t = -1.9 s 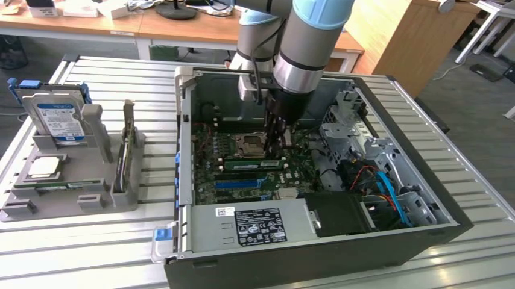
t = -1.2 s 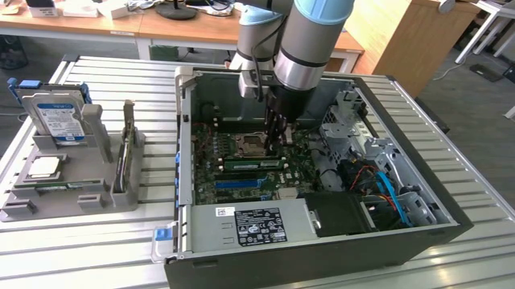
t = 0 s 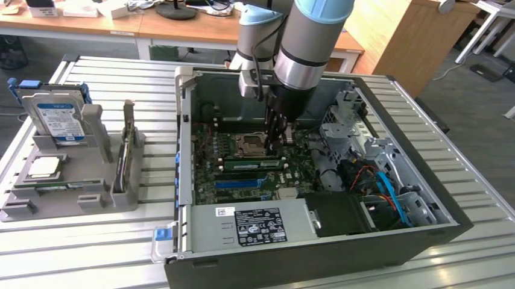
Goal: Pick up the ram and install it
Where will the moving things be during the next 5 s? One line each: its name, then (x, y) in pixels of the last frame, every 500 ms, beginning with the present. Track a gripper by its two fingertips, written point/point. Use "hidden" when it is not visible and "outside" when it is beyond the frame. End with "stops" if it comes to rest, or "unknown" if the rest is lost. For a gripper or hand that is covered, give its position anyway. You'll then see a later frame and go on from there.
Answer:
black robot gripper: (270, 155)/(267, 146) (270, 155)/(267, 146) (270, 154)/(267, 147) (269, 152)/(268, 149) (269, 152)/(268, 149) (270, 152)/(269, 149) (275, 152)/(274, 149) (279, 152)/(278, 149) (282, 152)/(281, 149) (284, 152)/(283, 149) (286, 152)/(286, 149)

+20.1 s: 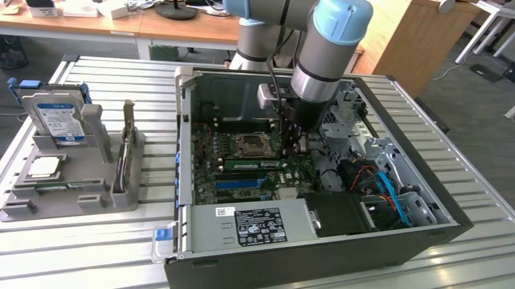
black robot gripper: (282, 160)/(282, 157) (283, 158)/(282, 155) (283, 157)/(282, 155) (282, 157)/(281, 155) (276, 158)/(276, 155) (271, 158)/(270, 156) (266, 158)/(265, 156) (262, 158)/(261, 156) (257, 158)/(257, 156) (252, 158)/(251, 156) (247, 158)/(246, 156)

